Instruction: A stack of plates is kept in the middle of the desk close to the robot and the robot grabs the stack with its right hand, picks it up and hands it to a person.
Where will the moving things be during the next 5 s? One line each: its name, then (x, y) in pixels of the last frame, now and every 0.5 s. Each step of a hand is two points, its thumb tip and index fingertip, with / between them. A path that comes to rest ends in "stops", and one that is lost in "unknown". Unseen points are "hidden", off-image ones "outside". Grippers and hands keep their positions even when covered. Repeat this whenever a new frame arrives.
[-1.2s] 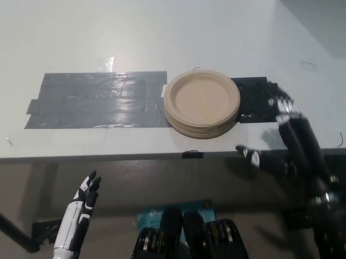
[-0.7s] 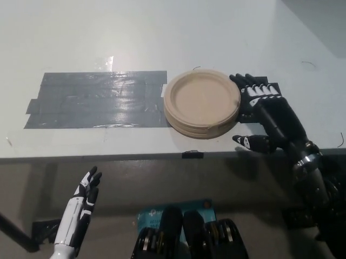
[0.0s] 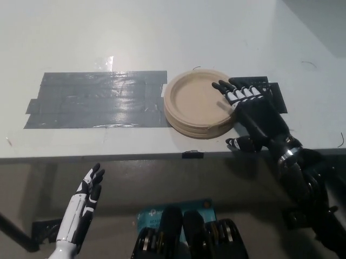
stack of beige plates: (202, 104) (202, 104) (202, 104) (199, 102) (196, 93) (193, 84) (194, 84) (196, 82) (198, 90) (197, 88) (200, 67)
left robot hand: (98, 186)/(98, 164) (100, 187)/(101, 165) (100, 188)/(101, 165) (100, 187)/(101, 165) (100, 183)/(101, 161) (100, 179)/(101, 157) (100, 178)/(101, 156) (100, 176)/(101, 154) (101, 176)/(101, 154) (101, 181)/(102, 159) (101, 180)/(102, 158)
right robot hand: (226, 141)/(212, 84) (217, 145)/(200, 94) (213, 141)/(196, 95) (207, 135)/(191, 94) (200, 125)/(187, 90) (193, 114)/(184, 85) (187, 113)/(182, 85) (184, 109)/(184, 82) (185, 115)/(186, 89) (184, 113)/(184, 88) (185, 92)/(186, 66)
human hand: outside outside outside outside outside outside outside outside (210, 38)/(198, 44) (194, 59)/(178, 68) (197, 42)/(179, 46)

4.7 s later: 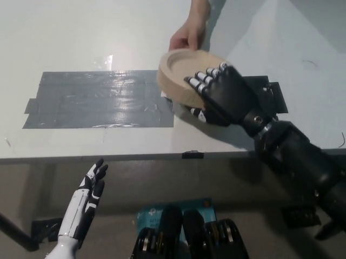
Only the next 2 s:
stack of beige plates: (197, 79) (203, 58) hidden hidden hidden
right robot hand: (183, 106)/(184, 79) (186, 84)/(188, 58) (181, 107)/(172, 53) (196, 113)/(192, 47) (227, 201)/(242, 126)
human hand: (194, 50)/(175, 58) (200, 36)/(181, 38) outside outside outside

